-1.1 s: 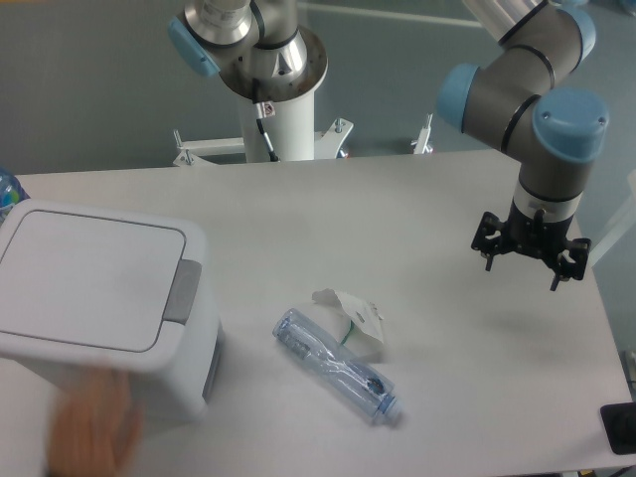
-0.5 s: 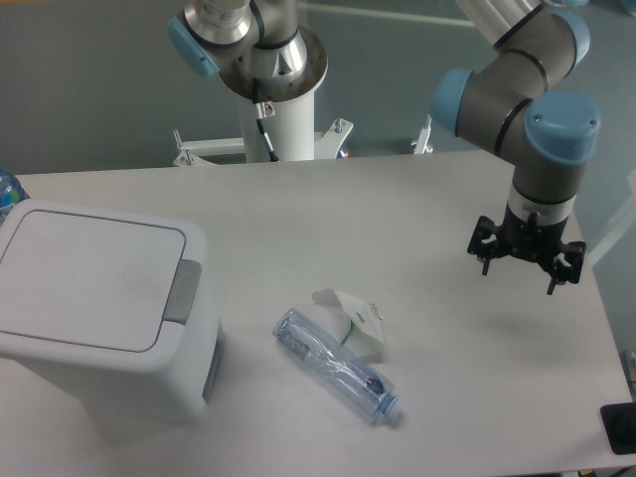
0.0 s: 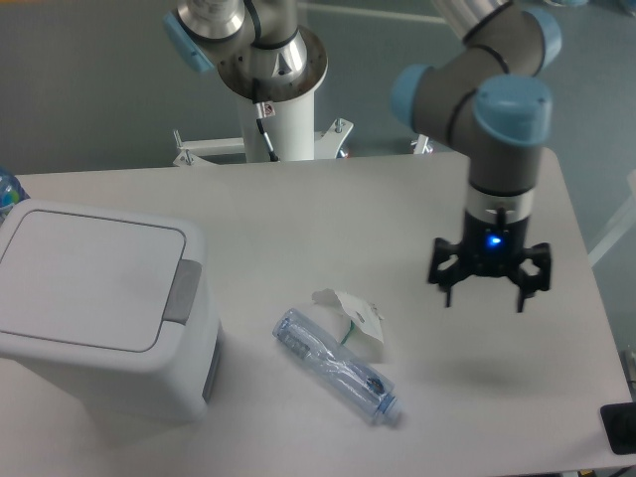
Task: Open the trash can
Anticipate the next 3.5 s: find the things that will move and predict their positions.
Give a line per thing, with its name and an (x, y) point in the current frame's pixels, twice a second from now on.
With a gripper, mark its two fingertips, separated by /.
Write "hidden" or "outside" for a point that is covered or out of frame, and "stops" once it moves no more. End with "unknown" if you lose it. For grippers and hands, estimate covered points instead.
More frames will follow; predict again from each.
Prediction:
white trash can lid: (89, 280) (89, 280) (89, 280) (89, 280) (85, 278) (66, 266) (10, 236) (9, 239)
gripper: (512, 324)/(446, 320) (417, 346)/(345, 349) (296, 335)/(214, 327) (265, 333)/(187, 324) (265, 330)/(189, 321) (266, 332)/(190, 323) (269, 330)/(192, 321) (413, 319)/(336, 316)

